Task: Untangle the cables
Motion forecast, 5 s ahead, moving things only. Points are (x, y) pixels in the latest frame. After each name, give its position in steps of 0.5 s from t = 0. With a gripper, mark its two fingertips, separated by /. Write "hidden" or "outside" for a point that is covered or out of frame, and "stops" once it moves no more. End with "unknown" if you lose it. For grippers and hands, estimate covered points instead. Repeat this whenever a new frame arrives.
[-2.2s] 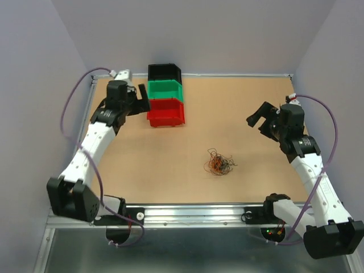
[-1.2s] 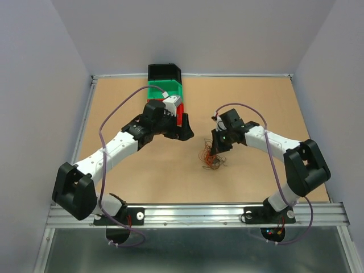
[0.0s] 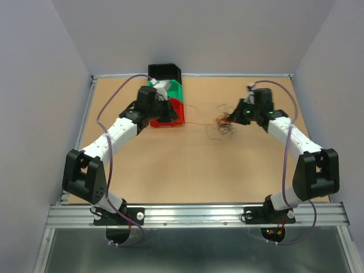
short orange cable: (206, 122) (161, 111) (169, 106) (169, 96) (167, 106) (165, 113) (165, 113) hidden hidden hidden hidden
long orange cable: (223, 121) (250, 127) (238, 132) (237, 130) (237, 130) (233, 130) (215, 131) (211, 129) (211, 127) stops
short grey cable: (225, 125) (251, 129) (240, 134) (238, 132) (238, 132) (235, 132) (217, 131) (213, 128) stops
long grey cable: (224, 126) (251, 131) (240, 134) (238, 133) (238, 133) (235, 132) (217, 132) (213, 129) stops
tangled black cable: (224, 125) (251, 129) (240, 134) (238, 132) (238, 132) (235, 132) (216, 131) (212, 128) stops
robot's left gripper: (177, 117)/(177, 117) (151, 115)/(151, 115) (168, 102)/(168, 102) (166, 91)/(166, 91) (163, 105)/(163, 105) (151, 103)/(166, 104) (189, 111)/(202, 115) (201, 120)/(211, 123) (207, 126)/(211, 128) (201, 124)/(211, 127) (203, 124)/(203, 124)
robot's right gripper: (230, 119)/(230, 119) (256, 123)/(256, 123) (238, 115)/(251, 122) (237, 115)/(249, 122) (236, 116)/(248, 122) (236, 129)/(246, 133) (217, 133)/(217, 133) (213, 128)/(213, 128) stops

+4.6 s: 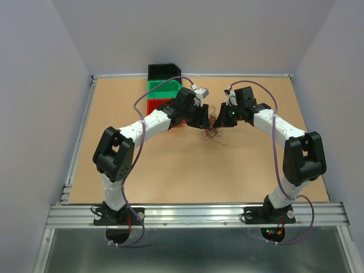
long orange cable: (211, 126) (210, 125) (222, 135) (224, 134) (218, 129) (217, 129) (211, 135) (209, 134) (209, 133) (194, 116) (178, 101)
short grey cable: (213, 126) (211, 126) (223, 135) (225, 134) (220, 129) (218, 129) (211, 140) (207, 141) (208, 141) (220, 139) (230, 138)
long grey cable: (213, 127) (211, 127) (223, 136) (225, 135) (220, 130) (218, 130) (211, 141) (207, 142) (208, 142) (218, 141) (228, 140)
tangled black cable: (213, 126) (211, 126) (223, 135) (225, 134) (219, 129) (218, 129) (211, 140) (207, 142) (208, 142) (218, 140) (228, 140)
robot's left gripper: (203, 125)/(210, 127) (201, 122)/(201, 122) (173, 114)/(173, 114) (183, 118)/(190, 118) (205, 123)/(215, 124) (210, 126)/(212, 126) (210, 127)/(210, 127) (210, 125)/(210, 125) (211, 124)/(211, 124) (205, 111)/(205, 111) (162, 83)/(162, 83)
robot's right gripper: (213, 126)/(213, 126) (215, 126)/(215, 126) (232, 140)/(232, 140) (228, 138)/(228, 138) (221, 129)/(221, 129) (220, 129)/(220, 129) (213, 126)/(225, 127) (212, 128)/(222, 130) (207, 124)/(212, 126) (221, 126)/(221, 126) (241, 135)/(241, 135)

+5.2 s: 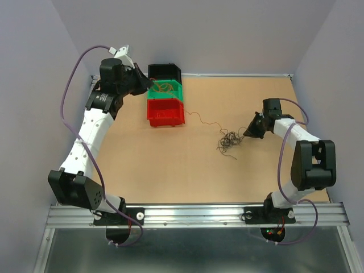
long orange cable: (174, 99) (118, 72) (122, 63) (142, 55) (159, 46) (160, 51) (166, 67) (165, 65) (164, 60) (163, 68) (163, 86)
short grey cable: (232, 139) (245, 138) (247, 138) (243, 137) (241, 136) stops
long grey cable: (230, 142) (243, 141) (244, 141) (241, 140) stops
tangled black cable: (230, 142) (243, 141) (244, 141) (241, 140) stops
robot's left gripper: (152, 82)/(152, 82) (103, 61)/(103, 61) (102, 48)/(102, 48) (137, 41)/(137, 41) (141, 24)/(141, 24) (149, 28)/(149, 28) (154, 51)/(154, 51) (151, 37)/(151, 37) (149, 21)/(149, 21) (153, 48)/(153, 48) (153, 71)/(153, 71)
robot's right gripper: (244, 134)/(244, 134) (260, 133)/(260, 133) (261, 133)/(261, 133) (252, 129)/(252, 129) (250, 128)/(250, 128) stops

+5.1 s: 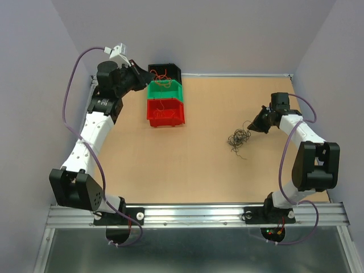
long orange cable: (163, 89) (162, 102) (166, 113) (163, 113) (162, 115) (162, 115) (162, 115) (162, 115) hidden hidden (162, 115)
short grey cable: (240, 136) (239, 136) (239, 136) (239, 136) (239, 136) (239, 136) (226, 136) (217, 130) (217, 129) (218, 128) (231, 102)
long grey cable: (239, 139) (238, 139) (238, 139) (238, 139) (238, 139) (238, 139) (225, 138) (217, 133) (217, 132) (218, 134) (224, 127)
tangled black cable: (238, 140) (237, 140) (237, 140) (237, 140) (237, 140) (237, 140) (225, 139) (217, 133) (217, 133) (218, 134) (223, 127)
robot's left gripper: (154, 74)/(154, 74) (156, 90)/(156, 90) (163, 106)/(163, 106) (165, 105)/(165, 105) (159, 112)/(165, 113) (154, 106)/(169, 107) (203, 113)/(218, 118) (210, 110)/(224, 115) (216, 115)/(218, 116) (221, 111)/(221, 111) (238, 84)/(238, 84)
robot's right gripper: (247, 127)/(247, 127) (246, 127)/(246, 127) (246, 127)/(246, 127) (246, 127)/(246, 127) (246, 128)/(246, 128) (246, 128)/(246, 128) (224, 122)/(224, 122) (220, 116)/(220, 116) (219, 116)/(219, 116) (218, 121)/(221, 122) (214, 125)/(224, 129)

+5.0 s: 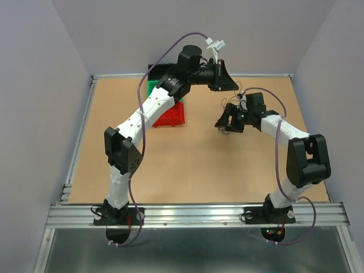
short grey cable: (231, 104) (227, 78) (188, 64) (163, 75) (158, 86) (160, 89) (163, 92) hidden (164, 93) stops
long grey cable: (225, 126) (214, 132) (214, 132) (214, 132) (214, 132) (214, 132) (214, 132) (214, 132) (214, 132) (214, 132) (214, 127)
tangled black cable: (224, 127) (213, 133) (213, 133) (213, 133) (213, 133) (213, 133) (213, 133) (213, 133) (213, 133) (213, 133) (213, 128)
robot's left gripper: (238, 86)/(238, 86) (221, 52)/(221, 52) (174, 47)/(174, 47) (159, 62)/(159, 62) (152, 72)/(152, 72) (152, 81)/(154, 80) (154, 88)/(170, 85) (191, 99)/(206, 102) (199, 117)/(212, 120) (204, 125)/(213, 128) (209, 127)/(209, 127)
robot's right gripper: (214, 125)/(224, 129) (220, 130)/(223, 132) (218, 127)/(225, 131) (217, 126)/(225, 129) (217, 126)/(225, 129) (216, 126)/(226, 130) (217, 126)/(228, 130) (219, 128)/(226, 131) (220, 129)/(223, 130) (220, 129)/(223, 130) (218, 125)/(226, 127)

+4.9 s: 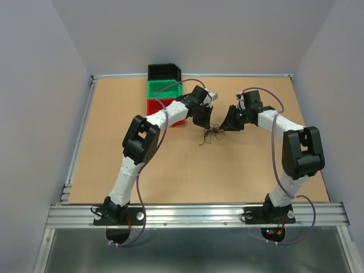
long grey cable: (213, 133) (216, 112) (219, 105) (221, 104) (219, 107) (224, 106) (217, 99) (202, 91) (186, 88) (153, 68) (171, 62)
tangled black cable: (212, 133) (216, 114) (219, 107) (221, 106) (219, 110) (224, 111) (235, 117) (247, 127) (254, 128) (257, 136) (257, 137)
robot's left gripper: (209, 128)/(209, 128) (214, 112)/(214, 112) (228, 94)/(228, 94) (223, 97)/(223, 97) (223, 97)/(223, 97) (228, 98)/(228, 98) (188, 65)/(188, 65) (154, 54)/(154, 54) (132, 57)/(132, 57) (144, 40)/(144, 40) (142, 24)/(142, 24)
robot's right gripper: (219, 127)/(223, 129) (216, 118)/(227, 121) (214, 109)/(224, 110) (221, 112)/(234, 114) (217, 110)/(228, 111) (220, 111)/(220, 111) (232, 123)/(232, 123) (247, 130)/(247, 130) (253, 127)/(254, 127) (259, 132)/(265, 139) (253, 127)/(265, 139)

